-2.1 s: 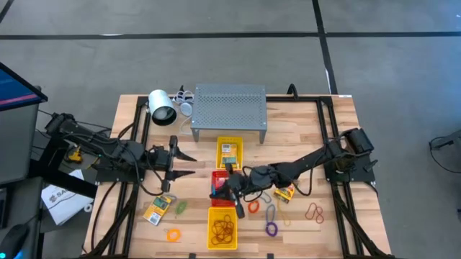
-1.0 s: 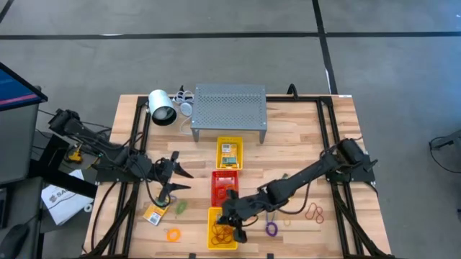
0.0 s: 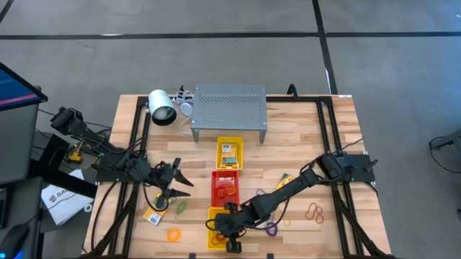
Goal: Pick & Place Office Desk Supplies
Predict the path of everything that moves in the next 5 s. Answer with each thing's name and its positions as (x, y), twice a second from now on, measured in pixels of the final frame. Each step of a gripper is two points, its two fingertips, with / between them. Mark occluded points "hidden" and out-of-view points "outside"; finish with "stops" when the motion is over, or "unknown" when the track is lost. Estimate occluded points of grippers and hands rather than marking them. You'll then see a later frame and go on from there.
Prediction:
robot's left gripper: (194, 186)/(191, 195) (194, 187)/(191, 195) (194, 187)/(191, 195) (194, 187)/(191, 195) (194, 187)/(191, 195) (194, 187)/(191, 195) (195, 186)/(191, 195) (195, 186)/(191, 195) (193, 187)/(190, 195) (177, 193)/(176, 199) (166, 190)/(167, 196)
robot's right gripper: (221, 234)/(221, 234) (222, 234)/(222, 234) (221, 235)/(221, 234) (220, 239)/(219, 235) (217, 237)/(216, 230) (222, 223)/(219, 216) (245, 213)/(242, 205) (267, 220)/(262, 213) (265, 211)/(262, 204) (260, 203)/(258, 196) (252, 210)/(250, 204)

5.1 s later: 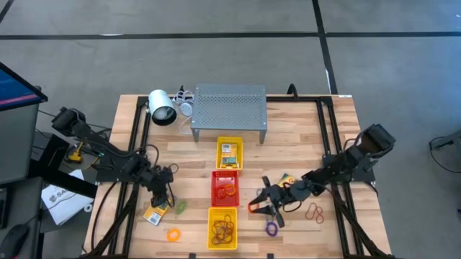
blue rubber band: (170, 197) hidden hidden hidden (174, 194) (185, 195) (193, 184) (197, 180) (197, 181) stops
robot's left gripper: (166, 192)/(167, 198) (164, 194)/(165, 201) (164, 195)/(164, 199) (165, 198)/(165, 198) (171, 193)/(171, 194) (182, 193)/(182, 193) (195, 180)/(195, 180) (201, 174)/(201, 174) stops
robot's right gripper: (251, 211)/(249, 205) (250, 218)/(248, 211) (250, 217)/(248, 211) (250, 217)/(248, 211) (250, 217)/(248, 211) (250, 216)/(248, 210) (230, 206)/(229, 200) (209, 201)/(208, 194) (204, 201)/(203, 194) (205, 202)/(204, 195) (203, 196)/(202, 190)

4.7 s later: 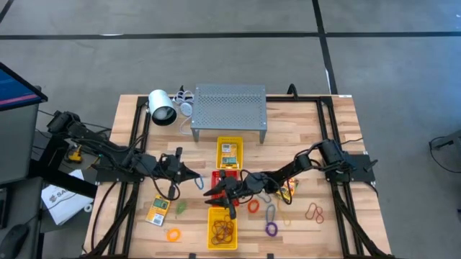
blue rubber band: (199, 183) (199, 183) (199, 183) (199, 184) (199, 186) (201, 189) (205, 195) (212, 210) (220, 223) (219, 221) hidden
robot's left gripper: (200, 176)/(200, 176) (200, 176)/(200, 176) (200, 176)/(200, 176) (200, 176)/(200, 176) (200, 176)/(200, 178) (202, 171)/(200, 181) (200, 176)/(196, 187) stops
robot's right gripper: (204, 201)/(203, 195) (203, 193)/(202, 187) (197, 195)/(196, 189) (195, 194)/(195, 193) (196, 197)/(196, 197) (198, 199)/(198, 199) (199, 197)/(199, 197) (208, 216)/(208, 216) (217, 230)/(217, 230) stops

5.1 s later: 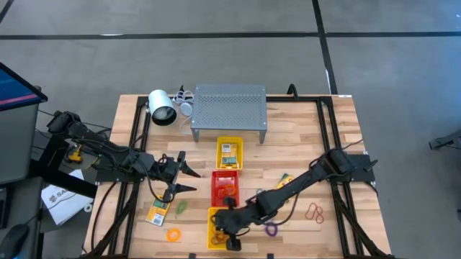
robot's left gripper: (201, 177)/(197, 189) (201, 178)/(197, 189) (201, 178)/(197, 189) (201, 178)/(197, 189) (200, 178)/(197, 189) (200, 178)/(197, 189) (200, 178)/(197, 189) (200, 178)/(197, 189) (201, 171)/(199, 183) (203, 159)/(203, 171) (203, 156)/(204, 168)
robot's right gripper: (217, 230)/(217, 230) (219, 233)/(219, 233) (222, 234)/(222, 233) (223, 237)/(223, 230) (225, 228)/(223, 216) (240, 202)/(241, 190) (236, 219)/(234, 206) (256, 202)/(253, 191) (258, 187)/(257, 178) (261, 190)/(261, 182) (271, 191)/(271, 183)

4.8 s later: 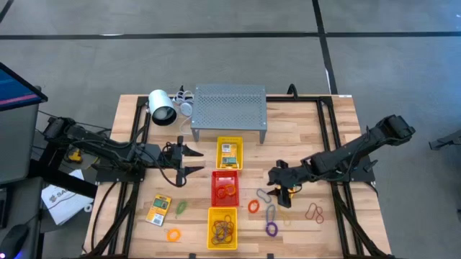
yellow rubber band: (284, 214) (284, 214) (284, 214) (284, 214) (284, 214) (284, 214) (284, 214) (284, 214) (281, 210) (274, 203) (262, 195)
robot's right gripper: (267, 193)/(267, 185) (273, 193)/(274, 185) (277, 193)/(277, 186) (279, 192)/(279, 187) (277, 193)/(278, 187) (277, 194)/(277, 188) (277, 194)/(277, 189) (276, 191)/(276, 191) (272, 189)/(272, 189) (269, 181)/(269, 181) (261, 178)/(261, 178)

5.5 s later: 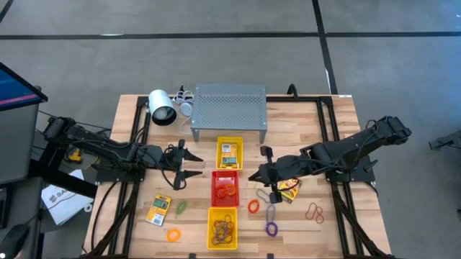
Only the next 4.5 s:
yellow rubber band: (251, 187) (237, 193) (224, 201) (222, 221) (222, 228) stops
robot's left gripper: (203, 161)/(203, 172) (204, 160)/(203, 172) (203, 162)/(202, 173) (203, 162)/(202, 173) (207, 165)/(206, 176) (210, 168)/(208, 179) stops
robot's right gripper: (249, 179)/(249, 179) (236, 181)/(236, 181) (221, 194)/(221, 194) (214, 216)/(214, 216) (218, 222)/(218, 222) (222, 225)/(222, 225) (223, 231)/(223, 231) (222, 235)/(222, 232) (221, 236)/(220, 225) (226, 230)/(225, 218)

